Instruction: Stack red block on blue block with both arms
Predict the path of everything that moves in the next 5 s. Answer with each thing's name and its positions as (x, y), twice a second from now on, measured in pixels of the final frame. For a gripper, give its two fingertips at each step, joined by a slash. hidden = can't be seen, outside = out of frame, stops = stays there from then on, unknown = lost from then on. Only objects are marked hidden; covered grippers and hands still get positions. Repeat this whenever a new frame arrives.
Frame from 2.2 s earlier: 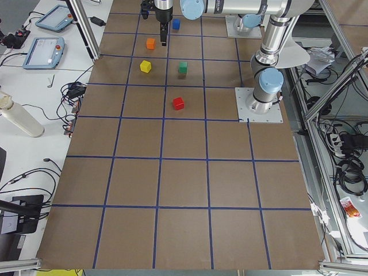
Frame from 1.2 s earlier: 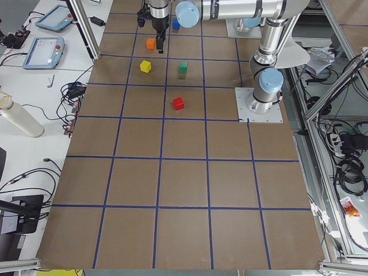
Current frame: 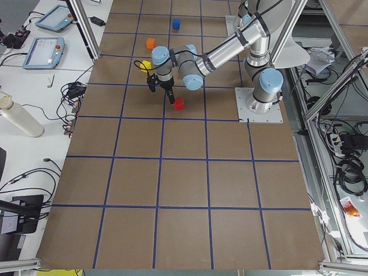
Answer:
red block: (178, 103) (177, 103) (176, 103) (175, 90) (175, 67) (174, 47) (176, 48) stops
left gripper: (173, 103)/(171, 97) (174, 104)/(173, 98) (175, 105)/(174, 100) (175, 92)/(174, 87) (174, 69)/(173, 64) (173, 49)/(173, 45) (173, 49)/(173, 45) (173, 49)/(173, 45) (170, 51)/(170, 46) (168, 51)/(168, 46) (172, 50)/(172, 46)

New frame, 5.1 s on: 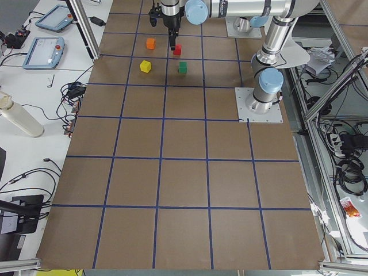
right gripper: (177, 36)/(177, 32) (177, 42)/(177, 37) (177, 48)/(177, 43) (176, 41)/(176, 37) (176, 32)/(176, 28) (176, 23)/(176, 19) stops

